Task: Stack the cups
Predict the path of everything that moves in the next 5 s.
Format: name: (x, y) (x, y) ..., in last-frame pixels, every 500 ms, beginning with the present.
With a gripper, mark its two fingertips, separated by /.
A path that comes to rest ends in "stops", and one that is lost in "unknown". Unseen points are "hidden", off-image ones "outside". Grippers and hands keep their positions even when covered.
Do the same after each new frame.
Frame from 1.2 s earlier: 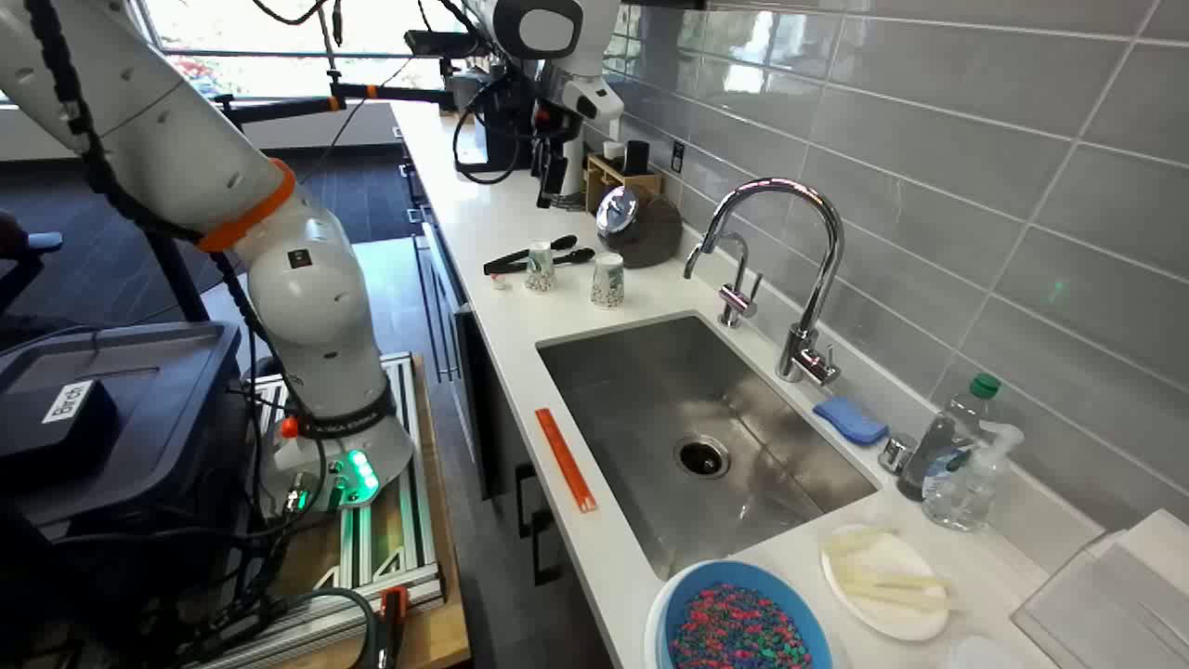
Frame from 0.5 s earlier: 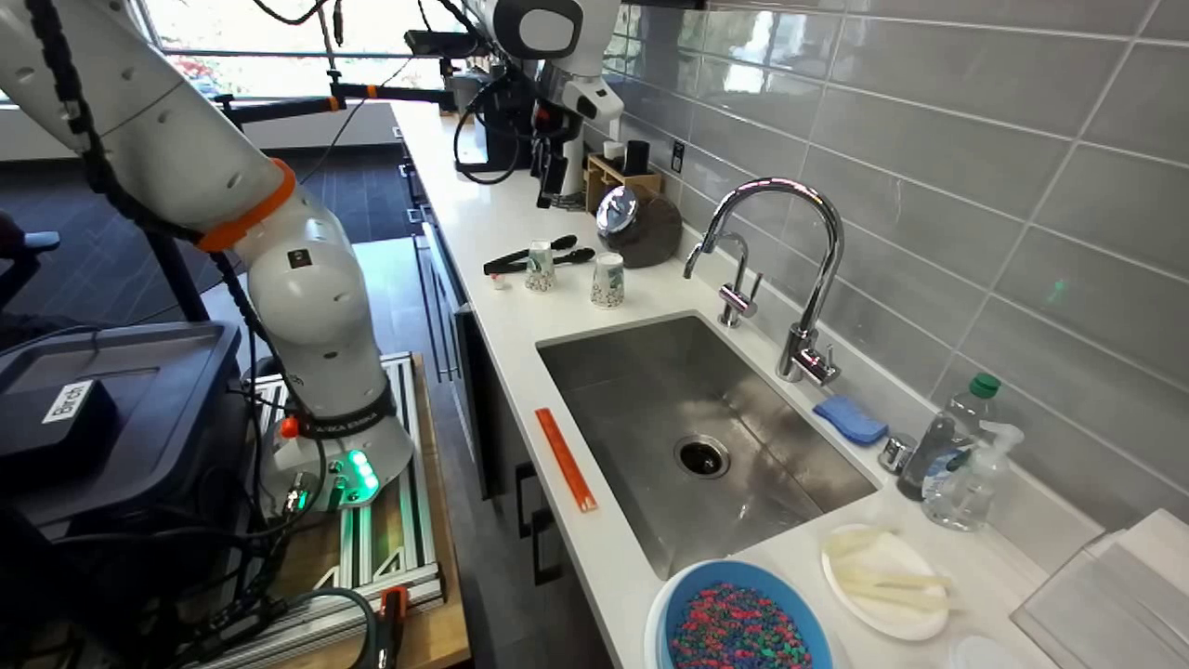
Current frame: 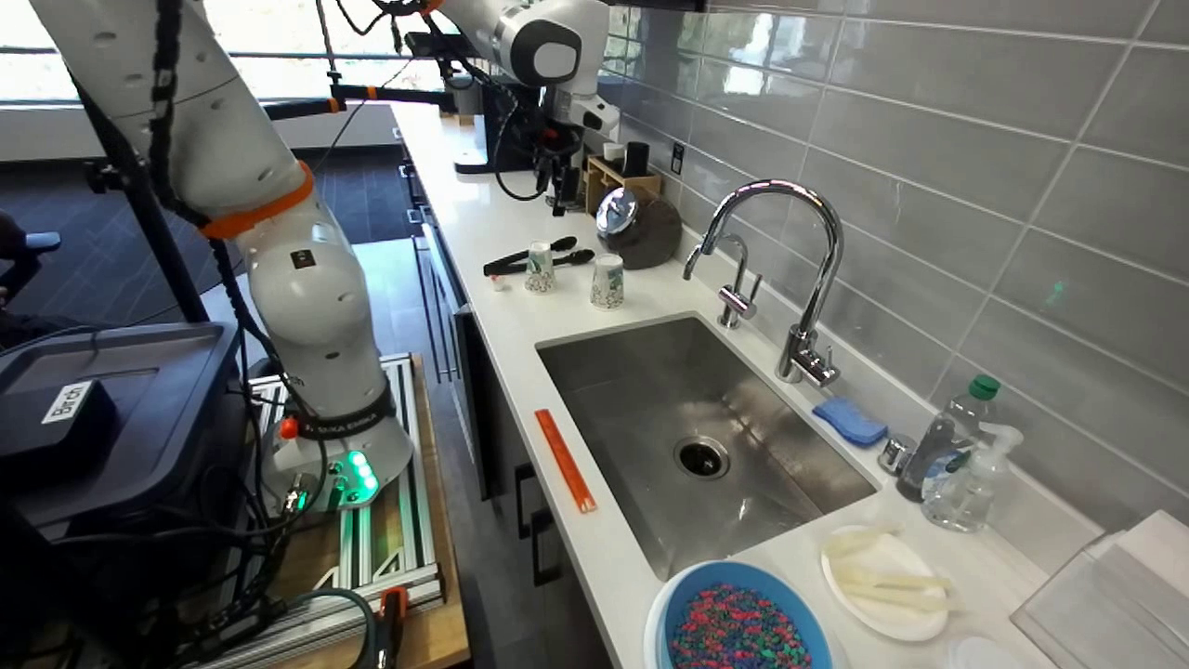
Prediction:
gripper: (559, 215)/(543, 192) (575, 226)/(555, 206) (592, 226)/(572, 206) (616, 247)/(595, 228) (616, 258)/(595, 239) (618, 264)/(597, 246) (621, 269)/(600, 251) (626, 269)/(606, 251) (628, 270)/(617, 260) (622, 266)/(621, 266) (620, 257)/(620, 257)

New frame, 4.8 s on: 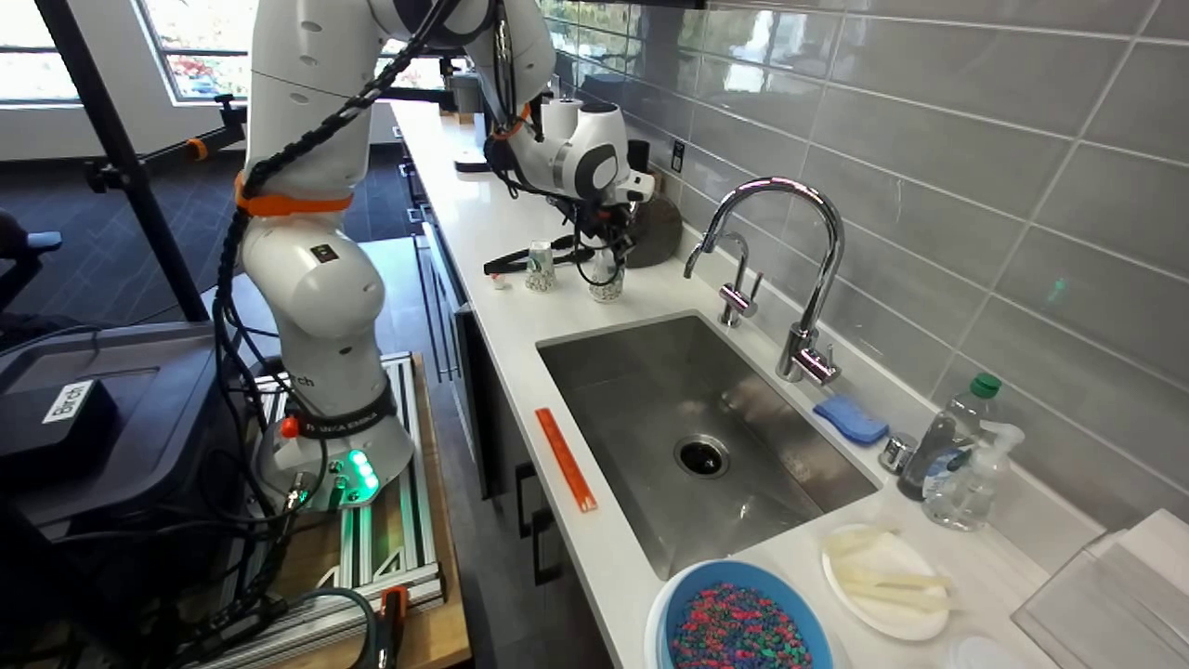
patterned paper cup: (606, 275) (598, 256) (590, 236) (576, 225) (557, 220) (548, 220) (545, 224) (542, 230) (540, 246) (539, 256) (539, 256)
gripper: (620, 264)/(620, 263) (621, 242)/(620, 241) (609, 219)/(609, 219) (582, 203)/(581, 203) (563, 198)/(562, 198) (560, 197)/(559, 197) (559, 203)/(558, 202) (558, 207)/(557, 207) (559, 209)/(557, 209) (567, 209)/(548, 207) (575, 204)/(541, 200)

